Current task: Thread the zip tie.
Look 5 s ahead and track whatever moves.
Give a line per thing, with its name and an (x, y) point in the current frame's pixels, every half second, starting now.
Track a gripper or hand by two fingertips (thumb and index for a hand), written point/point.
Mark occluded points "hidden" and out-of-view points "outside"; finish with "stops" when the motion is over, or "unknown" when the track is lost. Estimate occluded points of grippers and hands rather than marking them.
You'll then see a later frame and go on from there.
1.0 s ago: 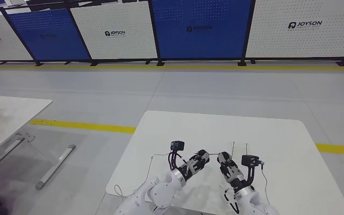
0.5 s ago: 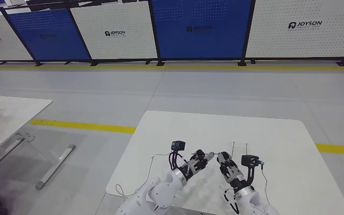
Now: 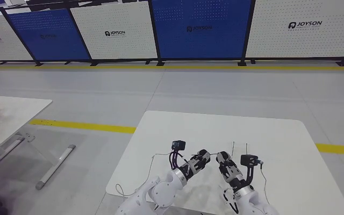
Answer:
black zip tie: (210, 154) (210, 154) (211, 153) (211, 153) (212, 151) (211, 148) (210, 147) (212, 148) (212, 147) (215, 149) (216, 151)
robot's left gripper: (210, 152)/(210, 152) (209, 151)/(210, 151) (202, 151)/(213, 151) (209, 152)/(209, 152) (207, 149)/(207, 149) (208, 147)/(208, 147) (207, 145)/(207, 144) (209, 145)/(209, 145) (210, 145)/(210, 145) (211, 146)/(211, 146) (215, 150)/(215, 150)
robot's right gripper: (217, 152)/(217, 152) (217, 152)/(218, 152) (220, 152)/(220, 152) (220, 152)/(220, 152) (214, 156)/(227, 155) (215, 159)/(234, 159) (218, 158)/(244, 152) (214, 160)/(238, 153) (214, 158)/(238, 152) (214, 156)/(226, 152) (214, 154)/(223, 151)

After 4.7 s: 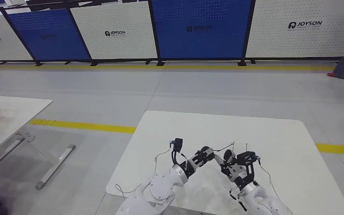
black zip tie: (216, 150) (216, 151) (216, 152) (216, 152) (215, 152) (216, 152) (216, 153) (216, 153) (215, 152) (214, 149) (206, 145)
robot's left gripper: (213, 148)/(213, 148) (215, 150)/(215, 150) (215, 150)/(216, 150) (215, 150)/(215, 149) (218, 150)/(218, 150) (218, 149)/(218, 149) (220, 149)/(220, 149) (220, 148)/(220, 148) (221, 149)/(221, 149) (218, 147)/(218, 147) (209, 141)/(209, 141)
robot's right gripper: (213, 156)/(225, 151) (215, 153)/(222, 151) (216, 152)/(220, 151) (218, 152)/(218, 152) (216, 153)/(216, 153) (216, 154)/(216, 154) (216, 156)/(216, 156) (216, 157)/(216, 157) (216, 158)/(217, 158) (216, 157)/(217, 157) (230, 157)/(250, 153)

